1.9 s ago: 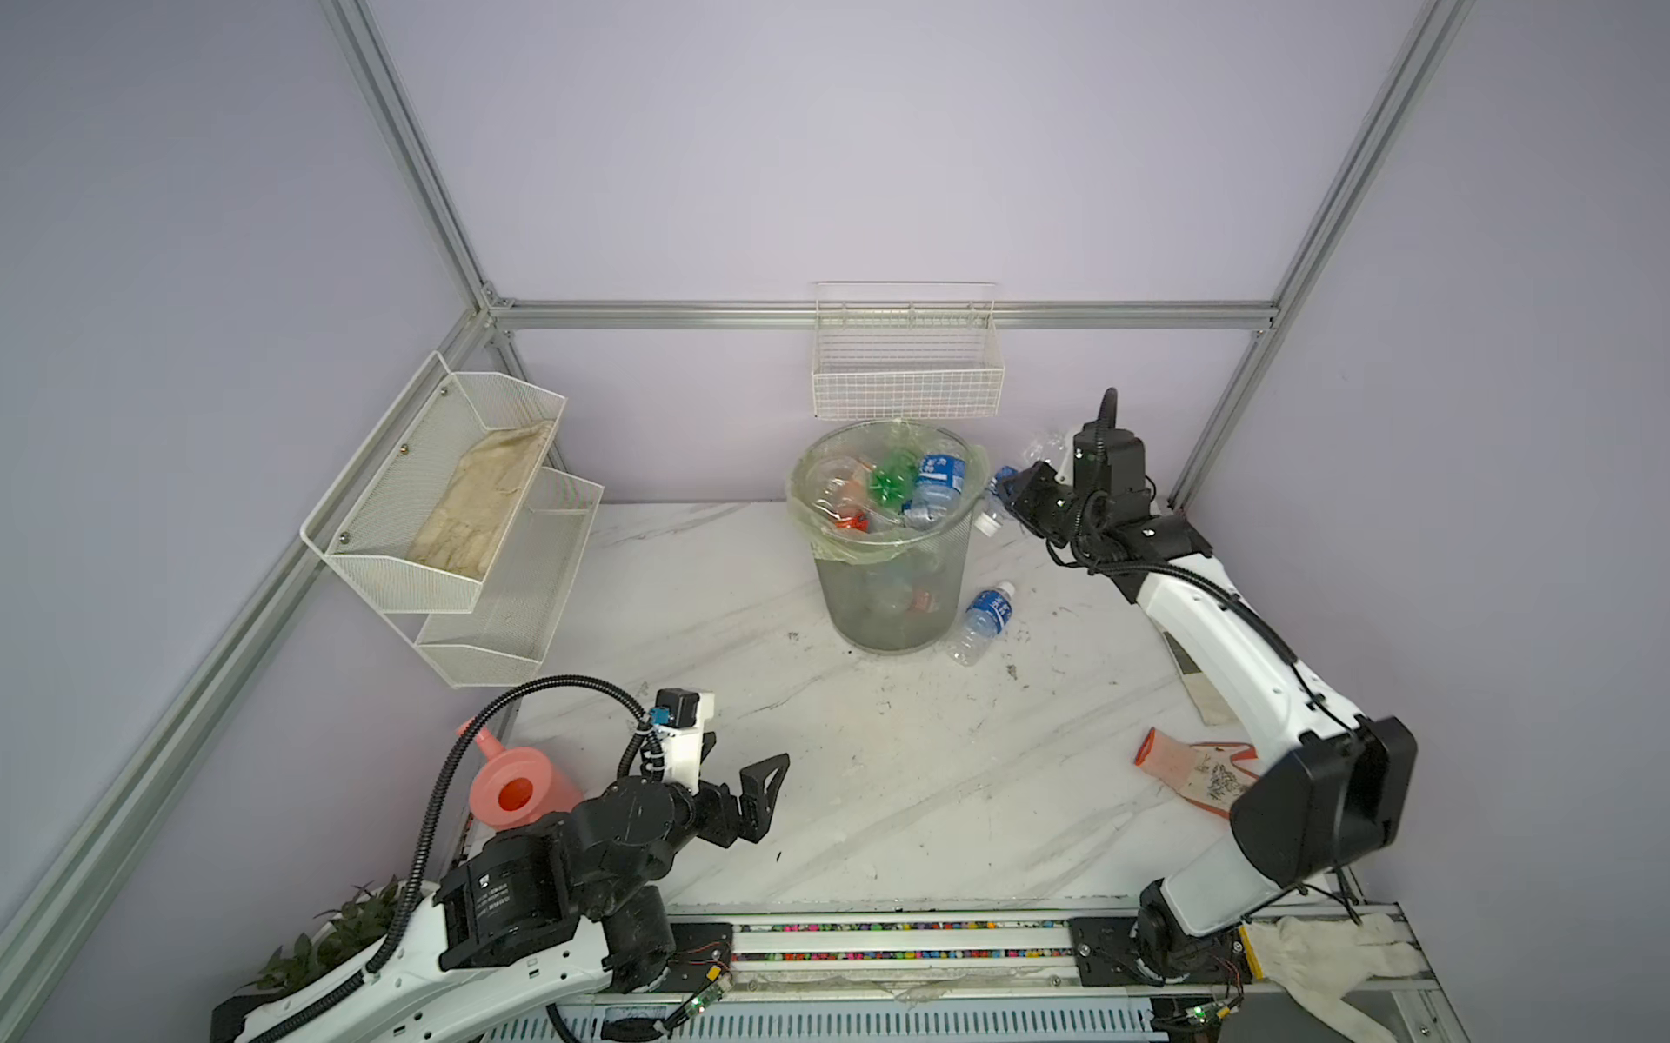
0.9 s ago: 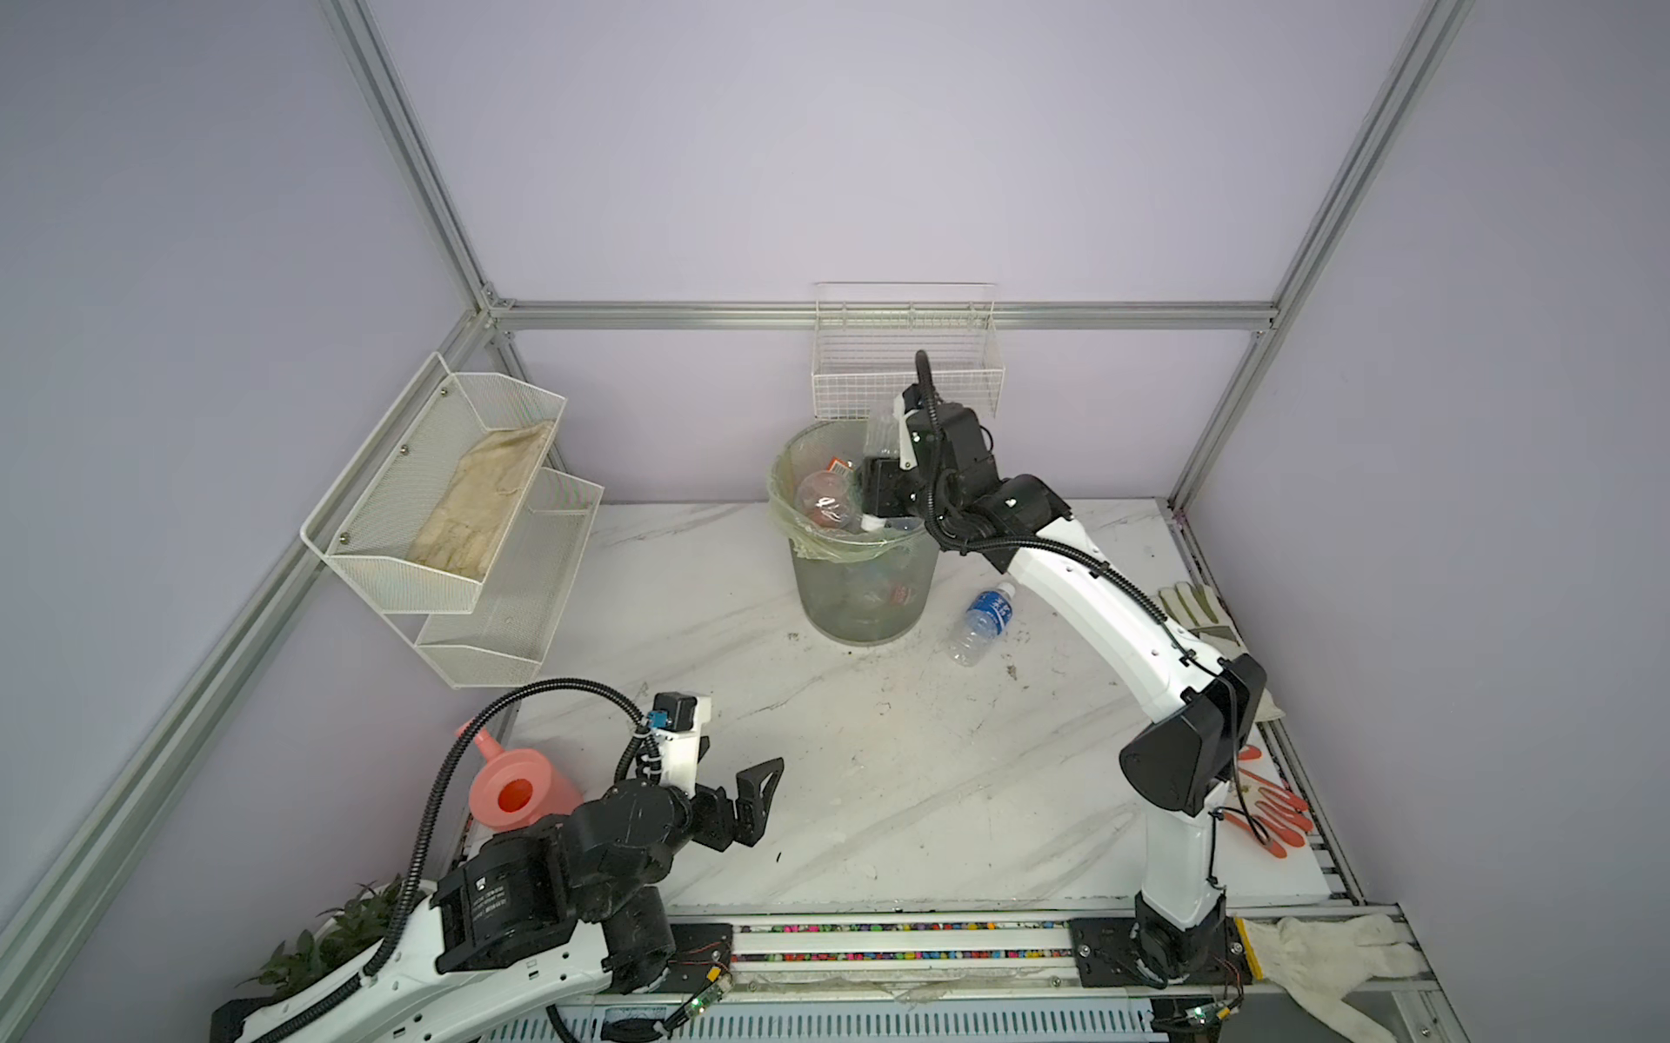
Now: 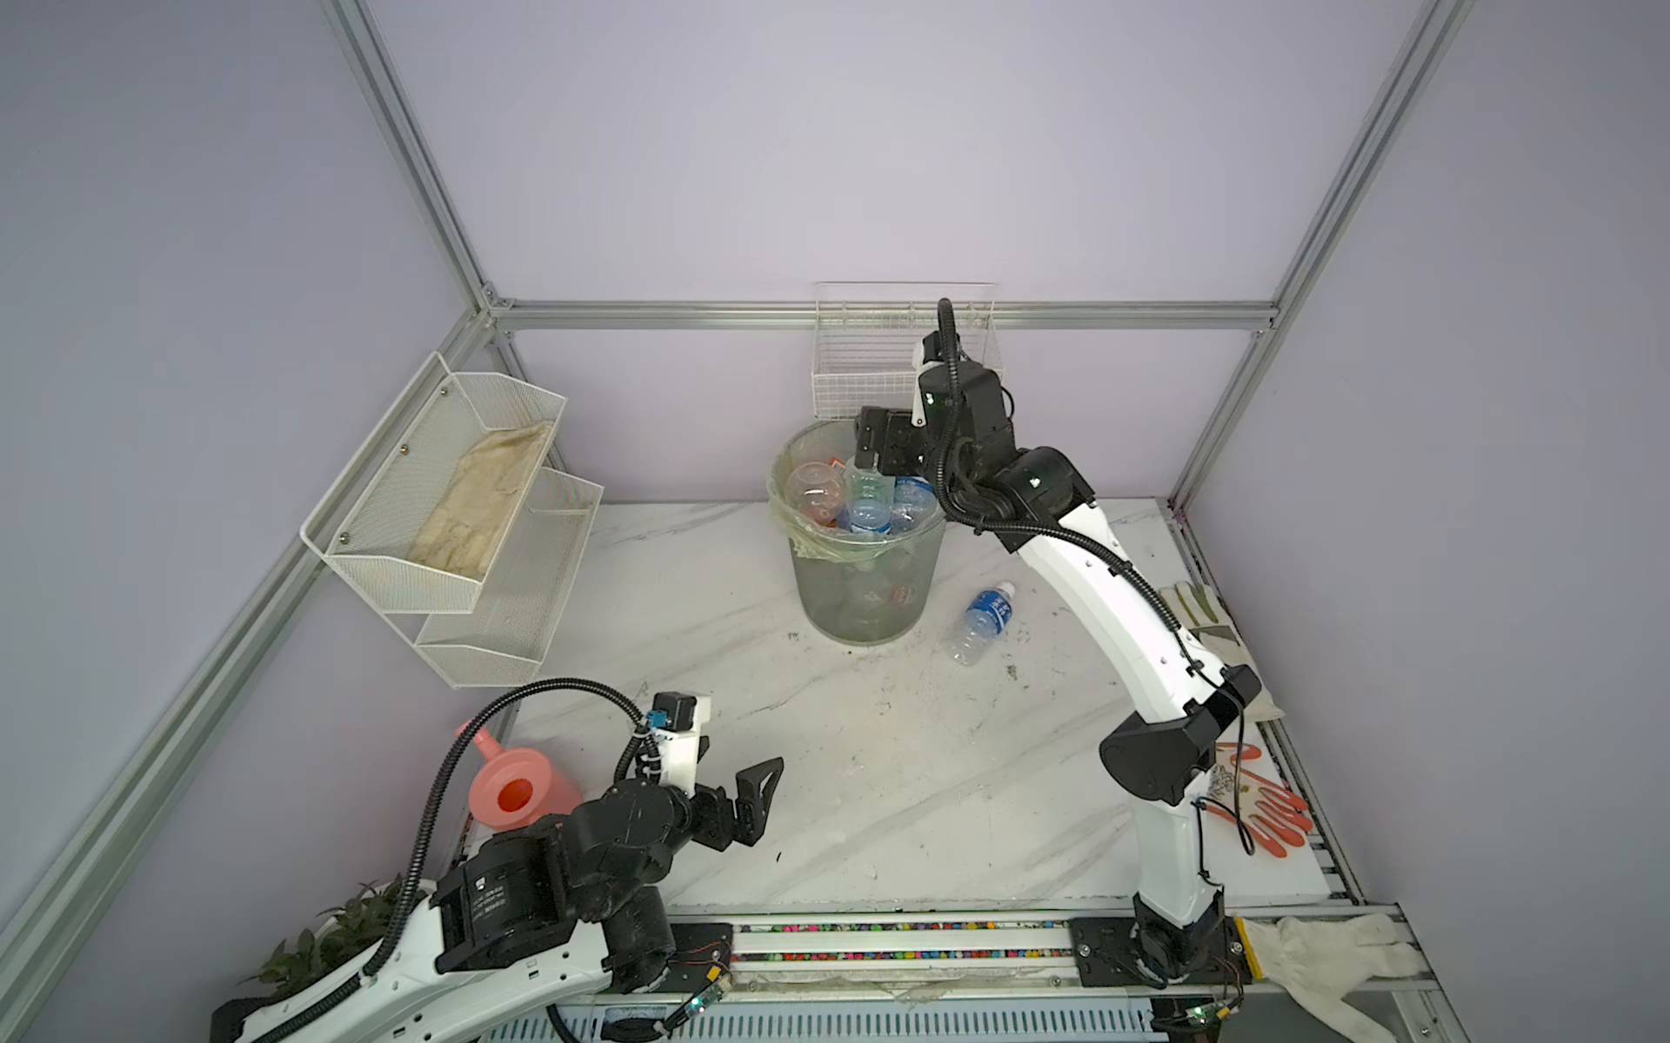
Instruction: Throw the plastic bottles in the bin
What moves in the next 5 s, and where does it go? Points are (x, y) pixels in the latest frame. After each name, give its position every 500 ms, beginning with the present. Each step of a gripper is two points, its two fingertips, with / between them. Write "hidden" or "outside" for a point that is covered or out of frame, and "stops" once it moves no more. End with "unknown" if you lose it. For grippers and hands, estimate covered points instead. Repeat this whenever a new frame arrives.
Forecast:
clear bottle with blue label: (981, 623) (981, 623) (981, 623) (981, 623) (997, 628) (1036, 521) (990, 392) (843, 450) stops
robot's left gripper: (712, 741)/(782, 763) (712, 741)/(782, 763) (714, 738)/(784, 760) (714, 739)/(784, 760) (714, 739)/(784, 760) (714, 739)/(784, 760) (717, 738)/(787, 760) (716, 738)/(786, 760) (717, 738)/(786, 760) (712, 726)/(787, 745) (652, 693)/(738, 691)
robot's right gripper: (856, 420)/(927, 422) (876, 420)/(949, 424) (1018, 534)/(1084, 555) (982, 590)/(1039, 610) (987, 610)/(1014, 620) (1023, 513)/(1051, 525) (963, 318)/(994, 330) (887, 402)/(952, 414) (963, 365)/(1032, 381) (1066, 491)/(1144, 507) (1065, 597)/(1140, 606)

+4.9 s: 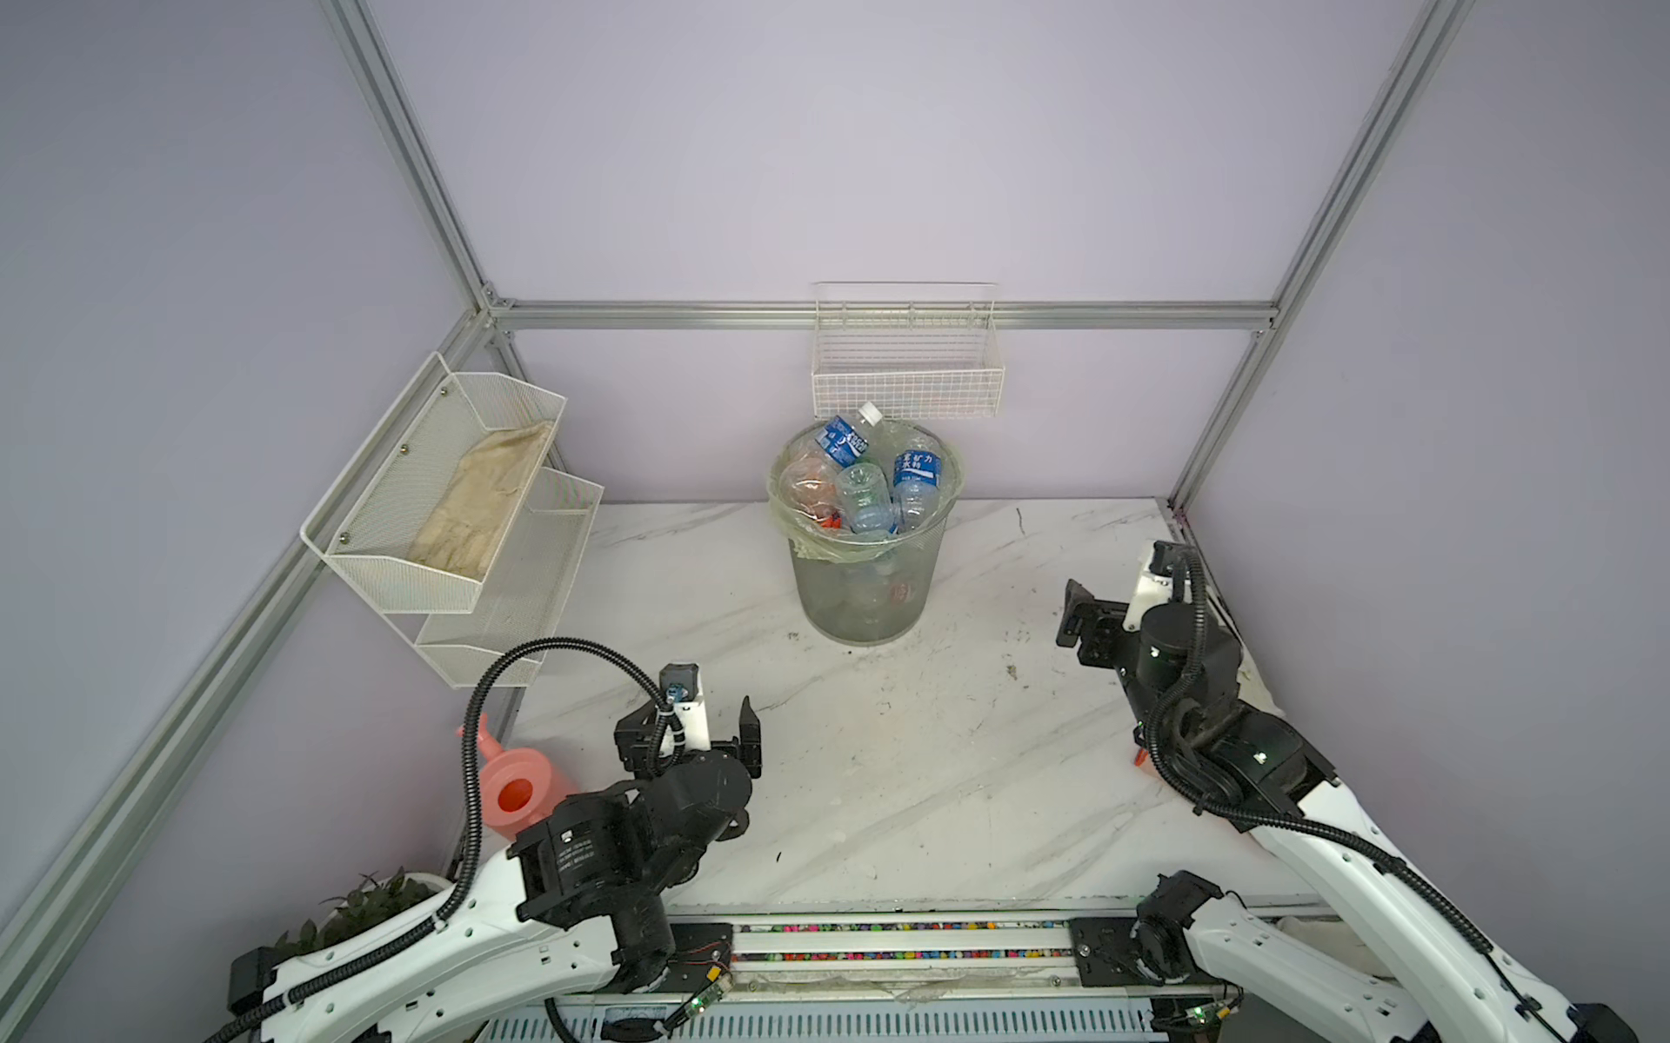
robot's left gripper: (662, 699)/(748, 701) (625, 693)/(704, 682) (625, 708)/(696, 701) (627, 724)/(693, 721) (597, 725)/(673, 700) (597, 720)/(674, 695) (606, 709)/(682, 687) (609, 702)/(684, 681) (613, 692)/(686, 672) (612, 686)/(683, 665) (614, 678)/(685, 658)
robot's right gripper: (1070, 584)/(1149, 593) (1058, 648)/(1123, 656) (1071, 655)/(1141, 672) (1083, 654)/(1152, 676) (1086, 646)/(1157, 669) (1094, 645)/(1162, 664) (1099, 641)/(1170, 661) (1117, 641)/(1185, 666) (1133, 639)/(1197, 670) (1145, 638)/(1203, 676) (1154, 652)/(1209, 695)

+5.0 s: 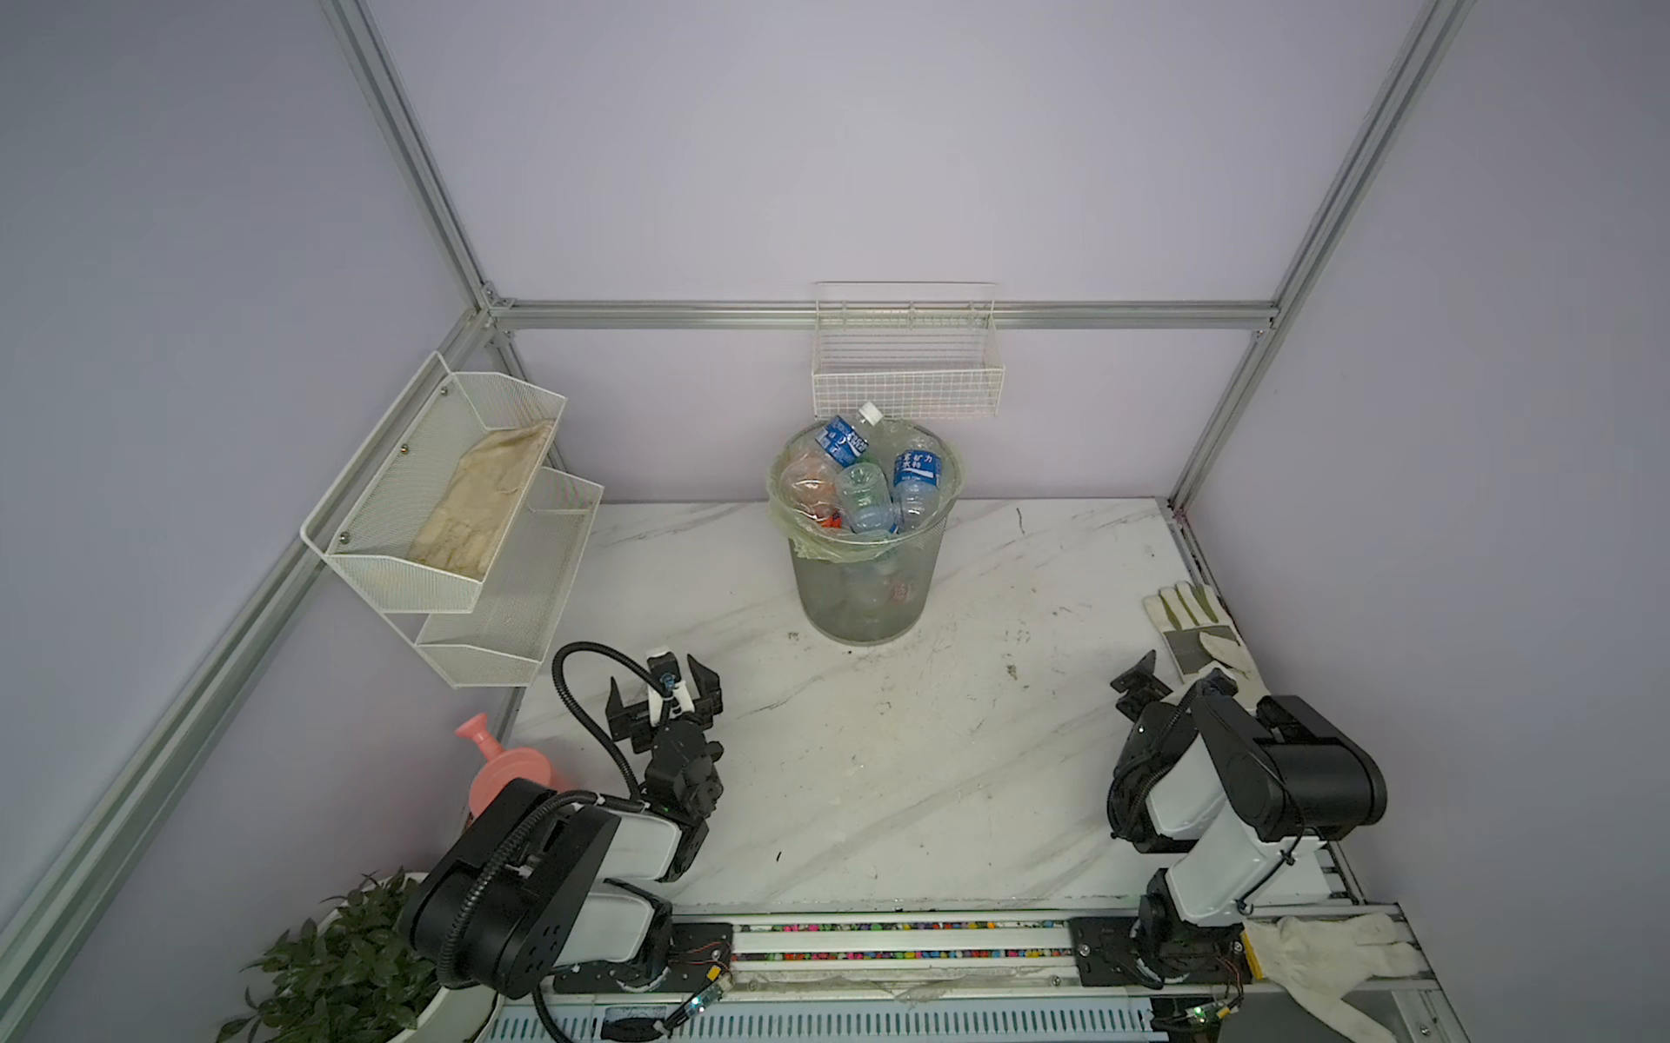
robot's left gripper: (614, 678)/(685, 658) (614, 673)/(686, 653) (622, 668)/(694, 653) (633, 669)/(703, 661) (634, 665)/(703, 659) (627, 656)/(694, 648) (621, 659)/(687, 649) (645, 650)/(709, 650) stops
robot's right gripper: (1154, 652)/(1209, 695) (1084, 637)/(1147, 652) (1043, 644)/(1107, 642) (1042, 645)/(1106, 641) (1042, 636)/(1106, 635) (1045, 634)/(1110, 634) (1081, 589)/(1145, 603) (1066, 603)/(1129, 610) (1060, 601)/(1121, 604) stops

